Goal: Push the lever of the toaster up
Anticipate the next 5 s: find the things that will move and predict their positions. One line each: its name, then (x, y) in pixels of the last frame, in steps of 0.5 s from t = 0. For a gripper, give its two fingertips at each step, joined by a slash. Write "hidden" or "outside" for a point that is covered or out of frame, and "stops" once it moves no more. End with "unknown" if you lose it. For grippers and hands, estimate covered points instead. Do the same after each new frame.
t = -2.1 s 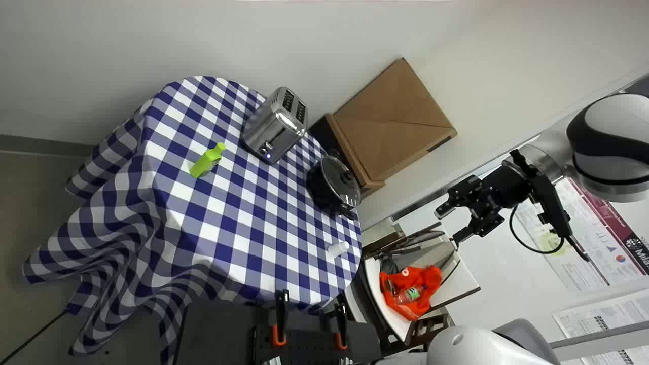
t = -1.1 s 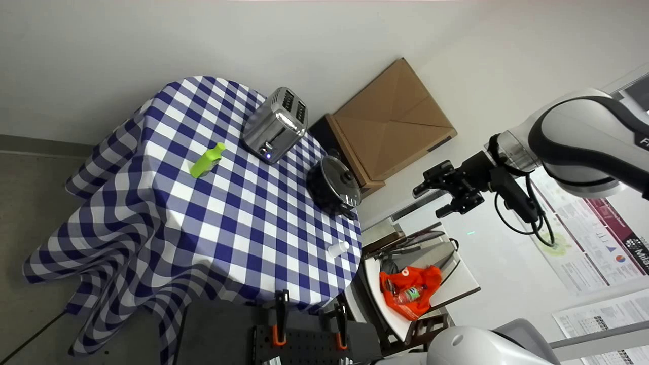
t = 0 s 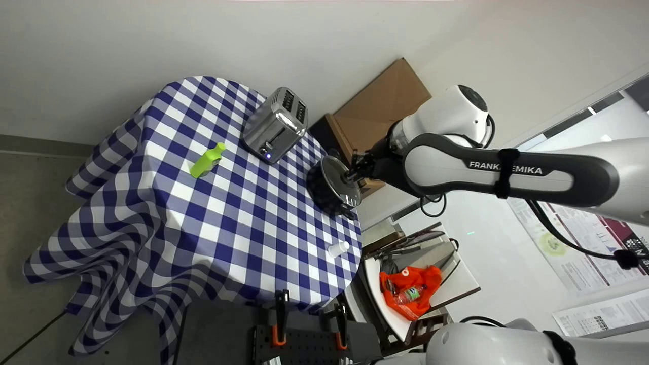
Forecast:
gripper: (355, 178)/(349, 175) (332, 176)/(332, 176) (310, 168)/(309, 168) (308, 168)/(308, 168) (297, 171)/(296, 171) (285, 170)/(284, 170) (271, 164)/(270, 164) (266, 158)/(265, 158) (260, 158)/(260, 158) (255, 159)/(255, 159) (260, 158)/(260, 158)

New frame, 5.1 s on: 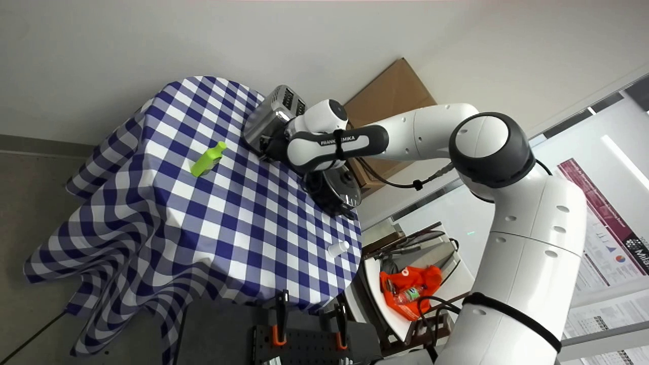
gripper: (261, 158)/(261, 157) (265, 156)/(265, 156) (270, 160)/(270, 160) (269, 161)/(269, 161) (271, 155)/(271, 155) (269, 155)/(269, 154) (261, 158)/(261, 158) (257, 155)/(257, 155) (267, 139)/(266, 139) (278, 136)/(277, 136) (309, 156)/(309, 156)

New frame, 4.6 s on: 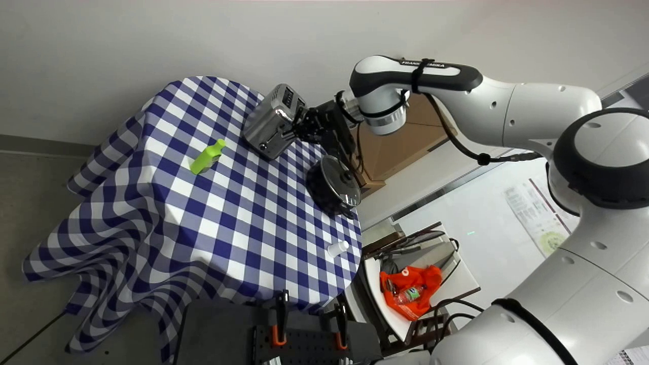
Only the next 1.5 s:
gripper: (284, 138)/(284, 138) (313, 159)/(313, 159) (331, 158)/(331, 158) (343, 152)/(339, 151)

